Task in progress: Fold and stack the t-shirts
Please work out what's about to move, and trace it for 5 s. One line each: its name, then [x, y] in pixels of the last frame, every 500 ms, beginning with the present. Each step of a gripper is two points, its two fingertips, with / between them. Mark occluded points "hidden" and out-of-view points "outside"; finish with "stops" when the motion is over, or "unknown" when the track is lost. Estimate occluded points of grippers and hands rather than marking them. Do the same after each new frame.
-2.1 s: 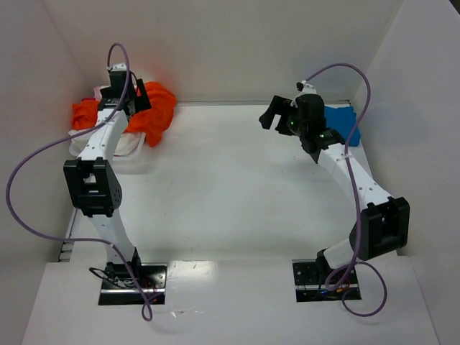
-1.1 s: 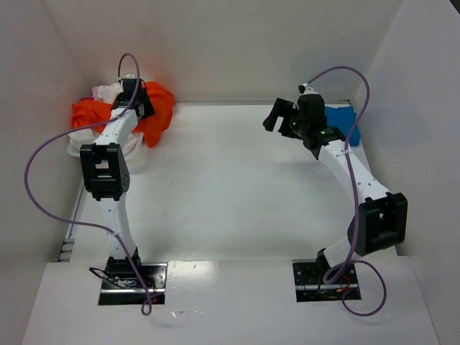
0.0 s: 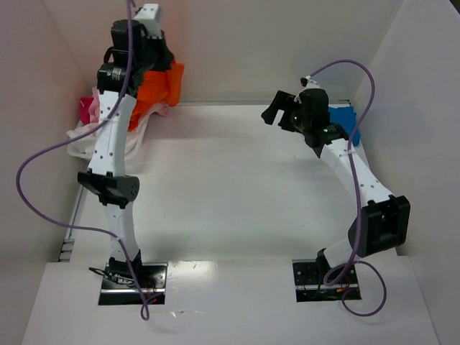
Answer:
orange t-shirt: [151, 89] [220, 139] [240, 162] [240, 162] [240, 162] [239, 158] [237, 154] [237, 155] [238, 148] [229, 118] [221, 99]
robot's left gripper: [175, 57]/[175, 57] [207, 120]/[220, 123] [199, 136]/[220, 139] [188, 156]/[209, 157] [176, 158]/[197, 157] [172, 159]/[192, 157] [185, 157]/[203, 155] [204, 167]/[213, 167] [195, 131]/[195, 131] [149, 37]/[149, 37] [139, 39]/[139, 39]
robot's right gripper: [263, 115]/[284, 121] [268, 126]/[287, 132] [272, 144]/[292, 151] [246, 178]/[266, 182] [242, 182]/[259, 186] [247, 180]/[247, 180] [263, 147]/[263, 147] [264, 159]/[264, 159] [284, 124]/[284, 124] [314, 60]/[314, 60] [316, 68]/[316, 68]

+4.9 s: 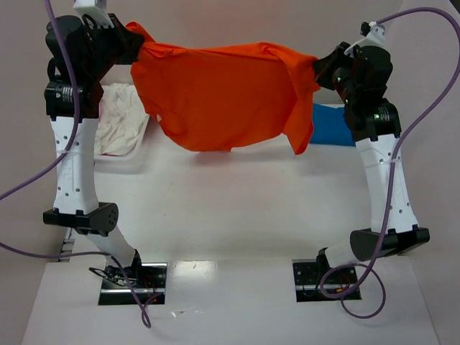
orange t-shirt: [223, 93] [215, 122] [214, 161] [225, 180] [223, 182] [223, 183] [223, 183] [223, 174] [222, 159] [221, 144] [203, 107]
robot's left gripper: [141, 36]/[141, 36] [126, 68]/[126, 68] [137, 82]/[137, 82] [170, 116]/[170, 116] [177, 130]/[177, 130] [178, 131]/[178, 131] [178, 131]/[178, 131] [177, 132]/[177, 132] [168, 124]/[168, 124] [148, 90]/[148, 90] [101, 72]/[101, 72]
robot's right gripper: [316, 62]/[316, 62] [307, 103]/[307, 103] [293, 122]/[293, 122] [291, 151]/[291, 151] [284, 154]/[291, 158] [269, 168]/[276, 171] [268, 172]/[277, 176] [272, 175]/[272, 175] [280, 141]/[280, 141] [309, 88]/[309, 88] [335, 80]/[335, 80]

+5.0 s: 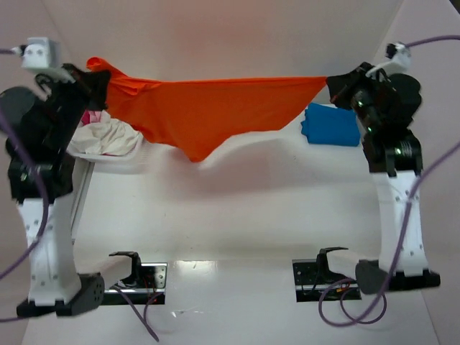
orange t-shirt: [203, 107] [203, 166] [207, 197] [210, 182] [216, 174] [219, 159] [221, 150] [218, 162] [218, 166] [217, 169] [217, 170]
robot's left gripper: [106, 70]/[106, 70] [59, 141]/[59, 141] [115, 104]/[115, 104] [150, 126]/[150, 126] [165, 117]/[165, 117] [169, 99]/[169, 99] [176, 90]/[176, 90] [173, 116]/[173, 116] [172, 127]/[172, 127] [180, 149]/[180, 149] [180, 157]/[180, 157]
robot's right gripper: [331, 78]/[331, 78] [369, 119]/[369, 119] [327, 118]/[327, 118] [306, 130]/[306, 130] [297, 122]/[297, 122] [293, 104]/[293, 104] [300, 105]/[300, 105] [299, 117]/[299, 117] [299, 128]/[299, 128] [298, 134]/[298, 134] [296, 145]/[296, 145]

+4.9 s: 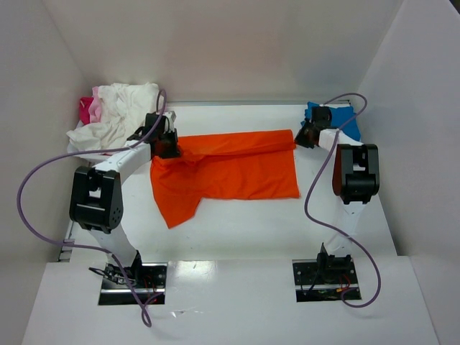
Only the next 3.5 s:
robot's left gripper: [180, 155]/[180, 155] [171, 158]/[188, 156] [163, 141]/[181, 135] [156, 151]/[174, 143] [151, 151]/[166, 142] [154, 150]/[162, 145] [155, 145]/[155, 145] [149, 132]/[149, 132]
robot's right gripper: [296, 142]/[296, 142] [294, 143]/[299, 146] [291, 120]/[302, 126] [285, 124]/[295, 129] stops

